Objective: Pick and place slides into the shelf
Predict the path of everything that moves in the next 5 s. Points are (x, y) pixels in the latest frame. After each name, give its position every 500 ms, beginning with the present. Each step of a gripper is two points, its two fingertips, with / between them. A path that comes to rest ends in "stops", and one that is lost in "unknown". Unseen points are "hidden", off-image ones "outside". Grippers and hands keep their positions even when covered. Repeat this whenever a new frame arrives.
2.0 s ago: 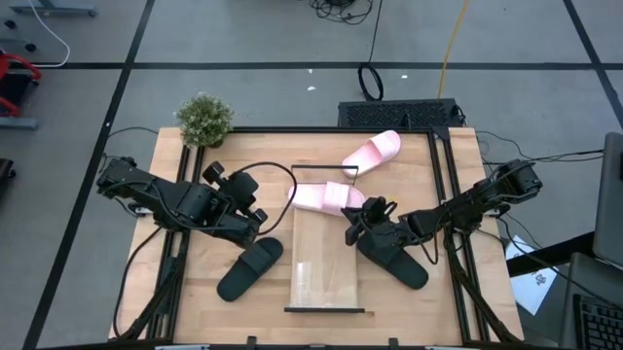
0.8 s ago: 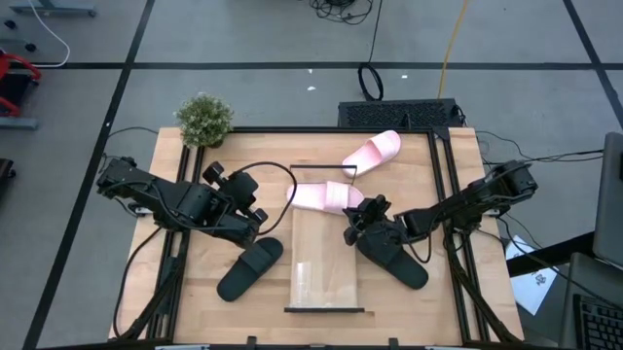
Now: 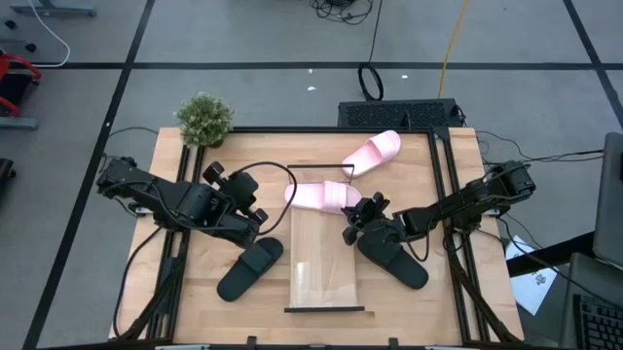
robot's right gripper: (343, 207)/(343, 207) (343, 203)/(343, 203) (343, 204)/(344, 203) (341, 205)/(345, 202) (340, 208)/(346, 201) (340, 209)/(346, 201) (340, 208)/(347, 200) (340, 204)/(347, 197) (344, 201)/(351, 193) (365, 183)/(373, 176) (380, 166)/(389, 160)

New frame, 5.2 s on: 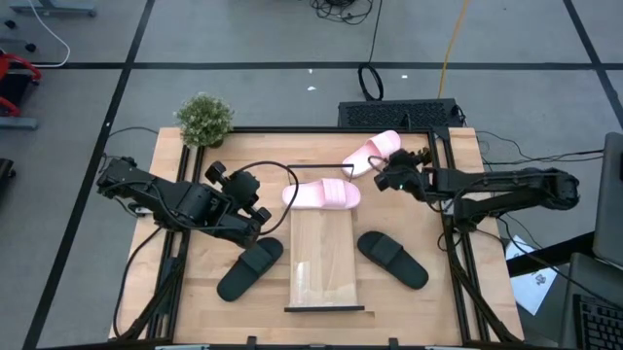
robot's left gripper: (256, 178)/(259, 181) (260, 178)/(263, 181) (269, 181)/(273, 184) (276, 185)/(280, 188) (277, 185)/(281, 187) (279, 185)/(283, 188) (279, 182)/(283, 184) (279, 182)/(283, 184) (280, 184)/(284, 187) stops
robot's right gripper: (386, 157)/(396, 152) (389, 148)/(398, 144) (393, 146)/(401, 144) (394, 141)/(402, 139) (391, 147)/(399, 145) (391, 147)/(398, 145) (389, 143)/(395, 141) (386, 145)/(391, 143) (387, 146)/(393, 143) (381, 149)/(386, 147) (380, 149)/(383, 148)

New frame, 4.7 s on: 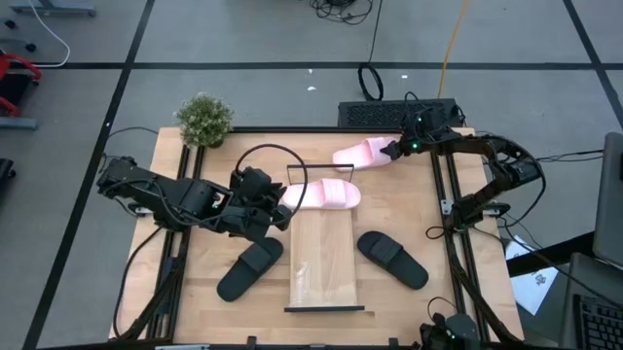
pink slide sandal: (366, 154) (363, 155) (362, 155) (361, 155) (356, 156) (349, 158) (347, 158) (343, 158) (338, 158) (334, 157) (335, 151)
robot's right gripper: (380, 149)/(385, 148) (380, 149)/(382, 148) (380, 149)/(381, 149) (379, 149)/(381, 148) (373, 151)/(376, 149) (369, 155)/(370, 155) (368, 153)/(368, 153) (364, 157)/(368, 154) (353, 157)/(356, 155) (352, 157)/(352, 156) (352, 149)/(352, 149)

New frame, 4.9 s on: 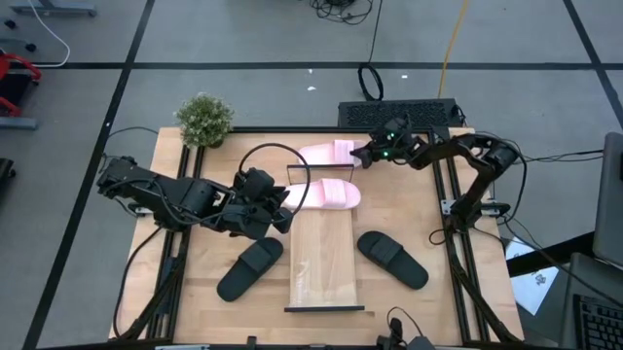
pink slide sandal: (332, 155) (351, 128) (360, 118) (359, 140) (347, 178) (334, 208) (323, 226) (326, 227) (325, 221) (322, 223) (319, 225)
robot's right gripper: (351, 151)/(351, 151) (365, 126)/(365, 126) (378, 118)/(378, 118) (390, 141)/(390, 141) (374, 179)/(374, 179) (357, 207)/(357, 207) (338, 226)/(338, 226) (342, 223)/(342, 223) (341, 221)/(341, 221) (333, 225)/(333, 225) (335, 225)/(335, 225)

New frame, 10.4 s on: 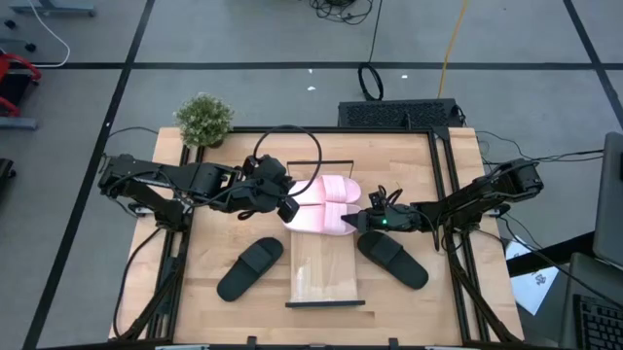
robot's left gripper: (293, 178)/(296, 182) (293, 181)/(296, 184) (293, 185)/(296, 189) (293, 191)/(296, 195) (292, 213)/(295, 217) (289, 220)/(292, 223) (260, 222)/(263, 225) (260, 224)/(263, 228) (260, 224)/(262, 228) (257, 231)/(260, 235) (260, 258)/(263, 261)
robot's right gripper: (341, 216)/(344, 216) (341, 219)/(344, 218) (343, 221)/(346, 220) (357, 217)/(360, 216) (392, 241)/(394, 239) (407, 248)/(408, 245) (403, 242)/(404, 240) (397, 231)/(397, 227) (392, 208)/(393, 205) (390, 212)/(388, 207) (387, 215)/(385, 210)

